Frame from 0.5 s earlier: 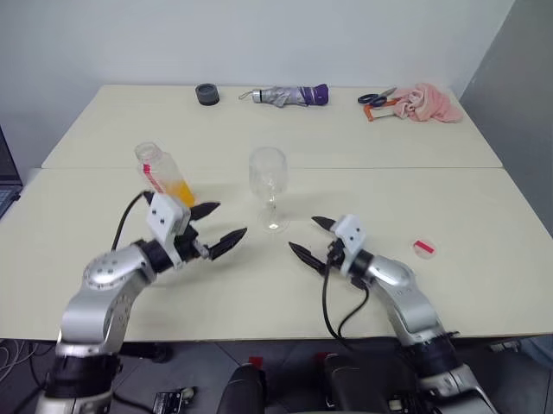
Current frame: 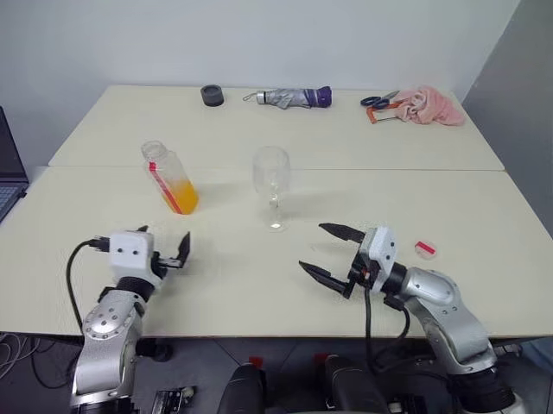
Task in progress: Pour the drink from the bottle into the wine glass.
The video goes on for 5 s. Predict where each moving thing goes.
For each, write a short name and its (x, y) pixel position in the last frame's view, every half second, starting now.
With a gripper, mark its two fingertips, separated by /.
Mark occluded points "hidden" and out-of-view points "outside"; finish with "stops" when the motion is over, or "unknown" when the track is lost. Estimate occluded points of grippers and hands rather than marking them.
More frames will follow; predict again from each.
clear plastic bottle of orange drink: (170, 178) (172, 177) (174, 176) (174, 176) (174, 176) (197, 155) (220, 134) (234, 124) (231, 121) (229, 107) (227, 98)
left gripper: (147, 226)/(189, 231) (145, 208)/(186, 214) (143, 190)/(183, 198) (148, 179)/(187, 187) (156, 171)/(191, 178) (183, 148)/(213, 160) (210, 125)/(236, 142) (229, 111)/(244, 137) (235, 103)/(237, 135) (234, 88)/(234, 121) (232, 79)/(233, 113)
right gripper: (299, 261)/(319, 225) (294, 263)/(313, 225) (289, 265)/(308, 224) (289, 266)/(307, 225) (288, 268)/(306, 227) (293, 243)/(316, 206) (298, 217)/(325, 184) (301, 206)/(331, 174) (302, 206)/(332, 175) (299, 210)/(328, 179) (297, 214)/(326, 183)

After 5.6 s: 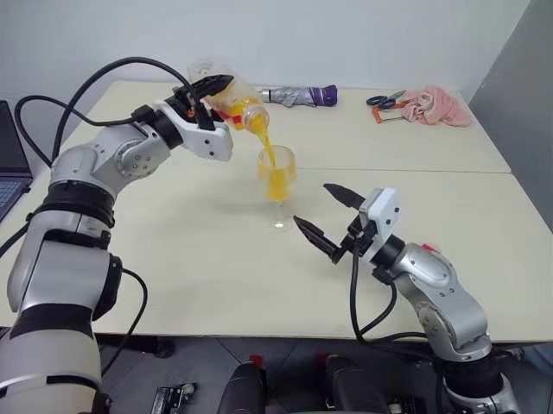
clear plastic bottle of orange drink: (227, 94) (228, 90) (228, 83) (231, 86) (238, 90) (232, 106) (177, 155) (170, 183) stops
left gripper: (234, 77)/(234, 110) (234, 71)/(234, 104) (234, 63)/(234, 97) (237, 67)/(237, 100) (242, 69)/(244, 103) (227, 89)/(241, 116) (161, 153)/(194, 159) (153, 178)/(187, 185) (154, 190)/(197, 197) (147, 205)/(188, 211) (145, 221)/(186, 225)
right gripper: (293, 216)/(323, 185) (283, 217)/(314, 185) (283, 217)/(314, 185) (283, 218)/(314, 186) (282, 218)/(313, 186) (280, 222)/(309, 189) (276, 243)/(295, 200) (270, 243)/(288, 201) (268, 246)/(284, 203) (299, 247)/(320, 214) (326, 244)/(353, 221)

